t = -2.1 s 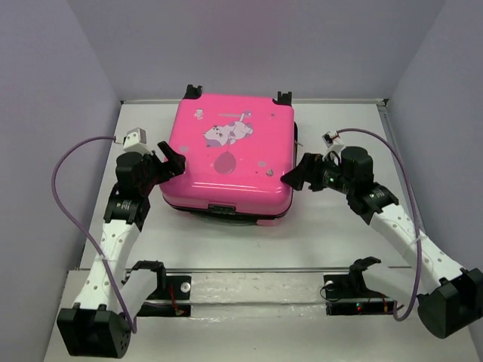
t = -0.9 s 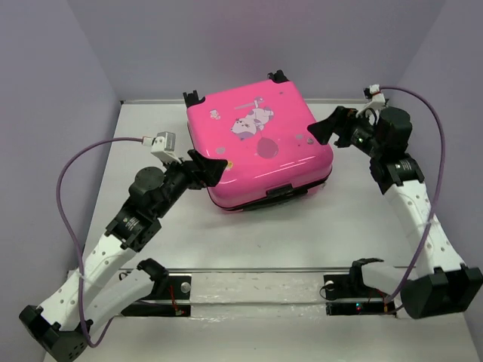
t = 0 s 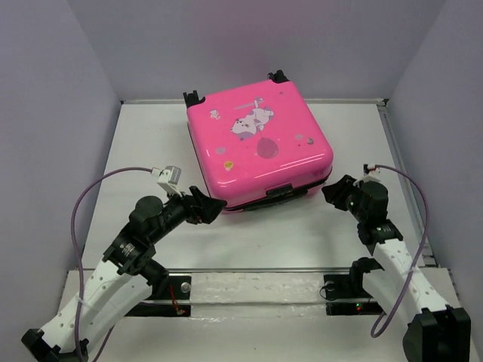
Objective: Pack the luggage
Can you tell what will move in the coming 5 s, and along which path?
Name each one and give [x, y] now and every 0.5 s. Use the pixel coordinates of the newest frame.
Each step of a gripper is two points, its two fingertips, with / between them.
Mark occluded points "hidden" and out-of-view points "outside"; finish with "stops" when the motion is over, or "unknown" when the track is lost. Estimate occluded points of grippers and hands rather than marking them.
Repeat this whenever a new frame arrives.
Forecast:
pink hard-shell suitcase: [259, 143] [258, 142] [256, 139] [254, 138] [248, 139] [244, 140] [251, 140] [256, 140] stops
robot's left gripper: [208, 199]/[226, 201] [211, 203]/[229, 206] [209, 204]/[228, 206] [213, 196]/[232, 198] [224, 188]/[242, 189] [227, 188]/[244, 189] [244, 187]/[261, 188] [241, 185]/[257, 184] [216, 105]/[239, 102] [175, 135]/[192, 123] [198, 148]/[214, 140]
robot's right gripper: [322, 187]/[330, 190] [316, 182]/[324, 182] [315, 176]/[317, 176] [312, 177]/[312, 177] [279, 202]/[279, 202] [272, 205]/[272, 205] [262, 203]/[262, 203] [236, 201]/[236, 201] [237, 226]/[256, 218] [333, 113]/[354, 124] [301, 123]/[313, 130]

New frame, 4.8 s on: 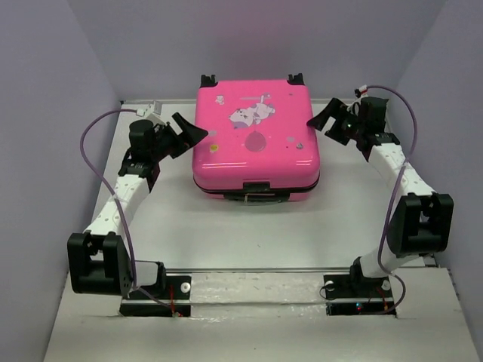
robot's left gripper: [191, 142]/[207, 132] [212, 163]/[231, 157] [228, 164]/[250, 165] [150, 101]/[170, 89] [167, 127]/[177, 111] [176, 121]/[181, 105] [175, 106]/[178, 92] [176, 100]/[179, 86] [176, 117]/[180, 103] [175, 118]/[181, 103] [142, 96]/[157, 80]
robot's right gripper: [309, 124]/[325, 133] [297, 106]/[309, 113] [282, 96]/[295, 100] [290, 93]/[303, 93] [296, 134]/[310, 132] [294, 153]/[307, 150] [296, 161]/[310, 157] [299, 163]/[314, 158] [306, 181]/[309, 180] [290, 195]/[295, 195] [287, 195]/[292, 194]

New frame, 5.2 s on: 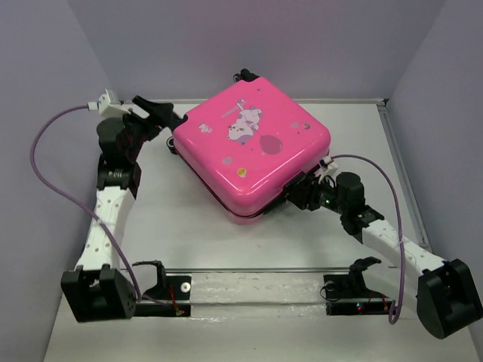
robot's left gripper: [154, 117]/[170, 104] [207, 193]/[222, 194] [220, 211]/[232, 212] [224, 211]/[236, 211] [228, 208]/[239, 208] [245, 204]/[256, 205] [239, 189]/[261, 190] [167, 121]/[185, 109] [168, 121]/[183, 106] [173, 116]/[184, 103] [177, 113]/[178, 111]
robot's right gripper: [286, 197]/[292, 195] [280, 203]/[286, 200] [281, 200]/[288, 197] [283, 196]/[289, 193] [281, 196]/[281, 196] [248, 221]/[248, 221] [253, 220]/[253, 220] [250, 232]/[250, 232] stops

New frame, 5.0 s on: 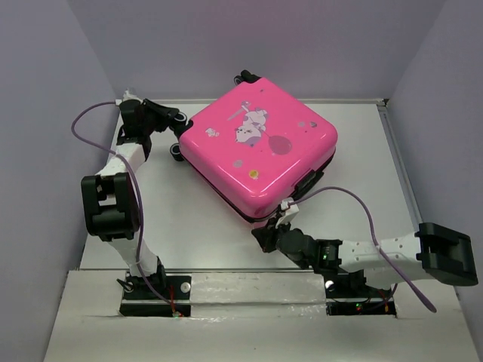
pink hard-shell suitcase: [257, 148] [249, 148] [241, 147] [243, 143] [251, 139] [256, 144] [261, 146] [267, 150] [268, 149] [255, 147] [250, 148]
robot's left gripper: [177, 112]/[178, 111] [164, 135]/[165, 133] [152, 144]/[153, 141] [155, 145]/[157, 142] [167, 148]/[169, 145] [169, 153]/[172, 150] [178, 158]/[181, 156] [183, 165]/[186, 163] [214, 182]/[218, 181] [254, 200]/[257, 200] [258, 198]/[262, 199]
robot's right gripper: [252, 231]/[252, 231] [270, 222]/[270, 222] [270, 215]/[270, 215] [259, 212]/[259, 212] [219, 206]/[219, 206] [200, 209]/[200, 209] [211, 233]/[225, 214] [328, 130]/[350, 140] [310, 116]/[326, 123] [273, 94]/[287, 97] [304, 150]/[304, 150]

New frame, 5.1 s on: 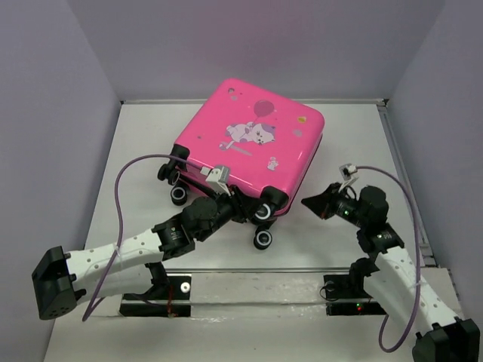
pink hard-shell suitcase: [249, 148] [248, 145] [247, 144] [247, 144] [247, 144] [247, 144] [246, 143] [246, 142] [248, 137] stops
robot's left gripper: [258, 198]/[262, 199] [254, 194]/[257, 195] [228, 176]/[228, 176] [238, 206]/[256, 213] [250, 213]/[269, 223] [260, 212]/[270, 218] [256, 210]/[268, 215] [258, 203]/[271, 208] [257, 193]/[270, 196] [259, 166]/[281, 170] [171, 163]/[199, 157]
robot's right gripper: [301, 197]/[301, 197] [292, 212]/[296, 211] [282, 208]/[290, 205] [282, 201]/[289, 197] [279, 205]/[285, 200] [278, 205]/[282, 202] [277, 202]/[277, 202] [268, 218]/[268, 218] [249, 213]/[249, 213] [246, 230]/[263, 223] [269, 205]/[294, 206]

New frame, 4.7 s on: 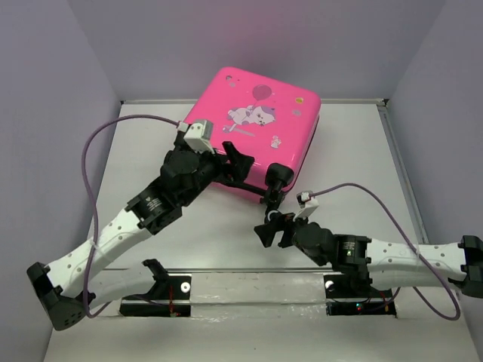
robot's left gripper: [228, 156]/[253, 158] [153, 166]/[181, 159] [164, 155]/[191, 156] [180, 149]/[183, 150] [188, 158]/[194, 158] [177, 168]/[203, 167] [187, 177]/[212, 177] [196, 177]/[210, 176] [200, 177]/[213, 175] [203, 179]/[216, 176] [207, 182]/[219, 178]
robot's right gripper: [255, 226]/[276, 222] [270, 193]/[296, 193] [267, 196]/[294, 192] [274, 190]/[296, 187] [296, 172]/[311, 173] [309, 162]/[331, 163] [299, 185]/[315, 183] [295, 192]/[302, 191] [296, 180]/[304, 179] [299, 178]/[307, 177] [296, 179]/[297, 179]

